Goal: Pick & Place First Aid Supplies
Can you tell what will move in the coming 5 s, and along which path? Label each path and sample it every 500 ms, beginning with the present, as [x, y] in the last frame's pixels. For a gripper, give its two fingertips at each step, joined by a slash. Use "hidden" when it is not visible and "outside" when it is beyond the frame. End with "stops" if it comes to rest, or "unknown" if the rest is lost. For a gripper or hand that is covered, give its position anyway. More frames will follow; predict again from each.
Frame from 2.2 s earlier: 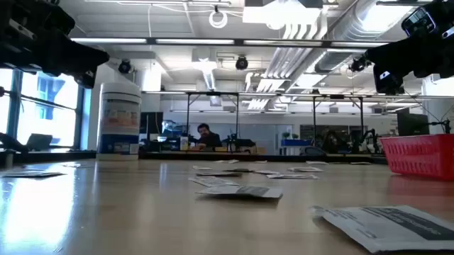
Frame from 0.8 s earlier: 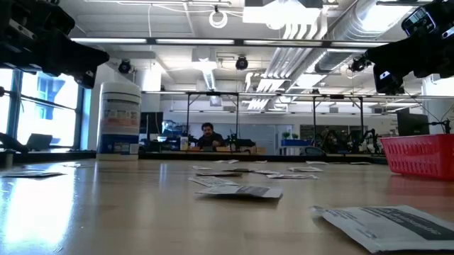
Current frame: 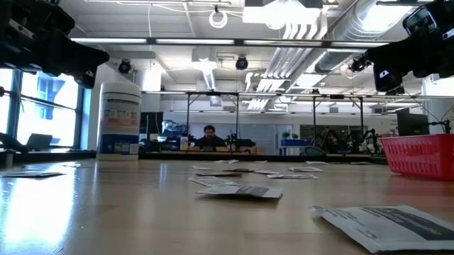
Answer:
white antiseptic wipe packet: [305, 169] [305, 169] [305, 169] [305, 169] [305, 169] [305, 169] [305, 169] [302, 167] [300, 167] [300, 164] [301, 143]
robot's right gripper: [365, 54]/[365, 55] [358, 19]/[358, 19] [342, 26]/[342, 27] [275, 32]/[275, 32] [235, 97]/[236, 99] [280, 146]/[279, 146] [287, 163]/[286, 162] [290, 173]/[289, 172] [295, 176]/[294, 175] [294, 174]/[294, 174] [283, 141]/[283, 141]

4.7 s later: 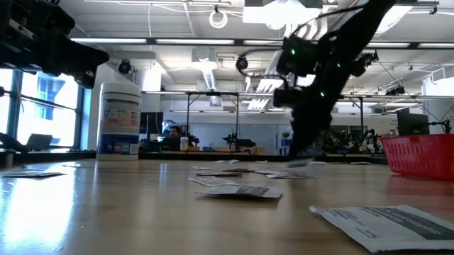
white antiseptic wipe packet: [300, 162] [302, 125] [378, 101] hidden hidden hidden hidden hidden hidden hidden hidden
white antiseptic wipe packet: [239, 170] [239, 170] [239, 170] [239, 170] [239, 170] [239, 170] [239, 170] [240, 170] [240, 168] [251, 155] [319, 120]
robot's right gripper: [286, 158]/[286, 158] [296, 119]/[296, 119] [374, 97]/[374, 97] [437, 146]/[437, 146] [436, 141]/[438, 141] [278, 81]/[280, 85] [237, 158]/[238, 156] [244, 170]/[246, 167] [246, 176]/[246, 176] [246, 155]/[247, 155] [330, 101]/[330, 101]

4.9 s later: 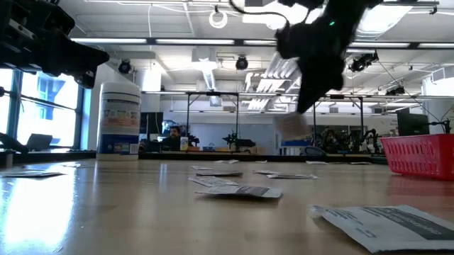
white antiseptic wipe packet: [292, 125] [427, 98] hidden hidden hidden hidden hidden hidden hidden hidden hidden
white antiseptic wipe packet: [317, 162] [317, 162] [317, 162] [317, 162] [317, 162] [317, 162] [317, 162] [316, 162] [313, 162] [310, 162] [301, 163]
robot's right gripper: [301, 111]/[301, 111] [429, 81]/[429, 81] [443, 111]/[443, 111] [432, 134]/[432, 132] [365, 107]/[366, 105] [282, 117]/[287, 116] [310, 150]/[315, 149] [313, 160]/[314, 160] [312, 162]/[312, 162] [304, 157]/[304, 157] [306, 163]/[306, 163]

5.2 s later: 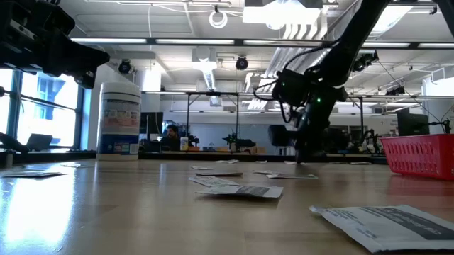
white antiseptic wipe packet: [296, 163] [277, 169] [277, 169] [276, 168] [275, 167] [277, 167] [283, 168] stops
robot's right gripper: [296, 164]/[296, 164] [274, 156]/[275, 157] [250, 145]/[255, 143] [251, 158]/[257, 156] [259, 177]/[263, 176] [260, 168]/[260, 168] [254, 140]/[254, 140] [265, 156]/[270, 156] [264, 163]/[269, 162] [273, 176]/[276, 174] [277, 177]/[278, 177]

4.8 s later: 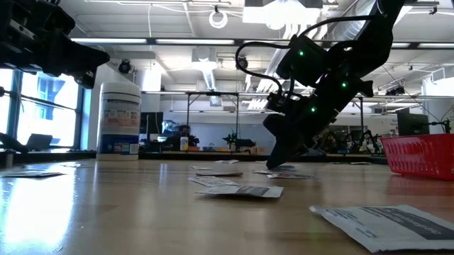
white antiseptic wipe packet: [282, 167] [287, 166] [292, 149] [353, 119] hidden hidden hidden hidden hidden hidden hidden
robot's right gripper: [278, 178]/[279, 178] [272, 165]/[272, 165] [269, 156]/[269, 156] [324, 111]/[324, 111] [410, 138]/[410, 138] [403, 150]/[406, 151] [364, 84]/[367, 86] [357, 120]/[363, 120] [354, 144]/[354, 144] [357, 152]/[357, 152] [358, 158]/[358, 158]

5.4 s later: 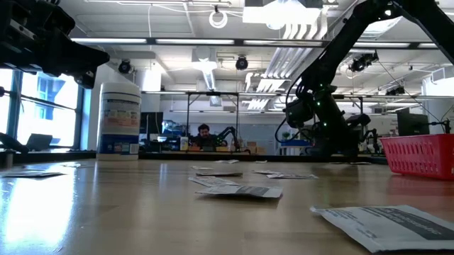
white antiseptic wipe packet: [361, 163] [361, 163] [361, 163] [362, 163] [356, 164] [332, 165] [304, 167] [299, 167] stops
robot's right gripper: [358, 161]/[358, 161] [358, 163]/[358, 162] [359, 162]/[359, 162] [360, 161]/[360, 161] [359, 165]/[359, 165] [335, 169]/[335, 169] [308, 144]/[308, 144] [292, 143]/[293, 143] [305, 163]/[308, 160] [303, 175]/[304, 173] [304, 175]/[304, 174]

